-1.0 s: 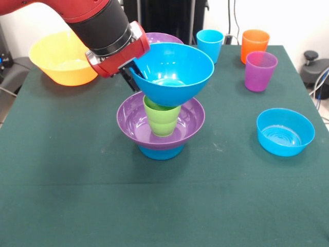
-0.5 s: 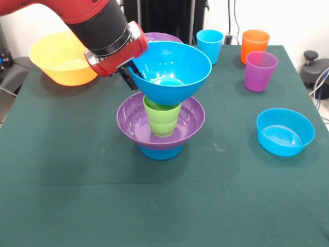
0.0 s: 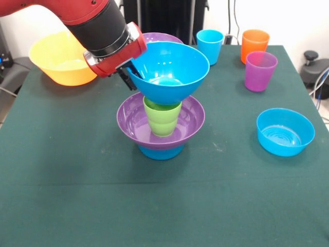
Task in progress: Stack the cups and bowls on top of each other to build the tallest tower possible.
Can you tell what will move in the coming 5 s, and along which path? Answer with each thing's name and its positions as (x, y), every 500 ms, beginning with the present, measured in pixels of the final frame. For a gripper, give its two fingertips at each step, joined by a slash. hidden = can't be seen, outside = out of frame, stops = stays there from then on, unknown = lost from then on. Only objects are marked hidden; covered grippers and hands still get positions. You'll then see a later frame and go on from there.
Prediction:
large blue bowl: (168, 72) (168, 72) (167, 70) (165, 67) (162, 68) (161, 69) (162, 70) (162, 70) (163, 70) (166, 70) (169, 71)
gripper: (139, 84)/(139, 84) (139, 84)/(139, 84) (138, 82)/(138, 82) (135, 79)/(135, 79) (132, 80)/(132, 80) (130, 81)/(130, 81) (131, 81)/(131, 81) (132, 81)/(132, 81) (133, 82)/(133, 82) (138, 84)/(138, 84) (142, 85)/(142, 85)

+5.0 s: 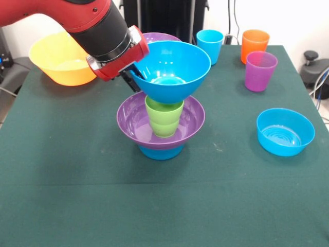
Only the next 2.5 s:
large blue bowl: (169, 71) (169, 71) (168, 72) (164, 70) (162, 67) (163, 65)
gripper: (142, 85)/(142, 85) (142, 85)/(142, 85) (140, 85)/(140, 85) (135, 82)/(135, 82) (131, 78)/(131, 78) (133, 77)/(133, 77)

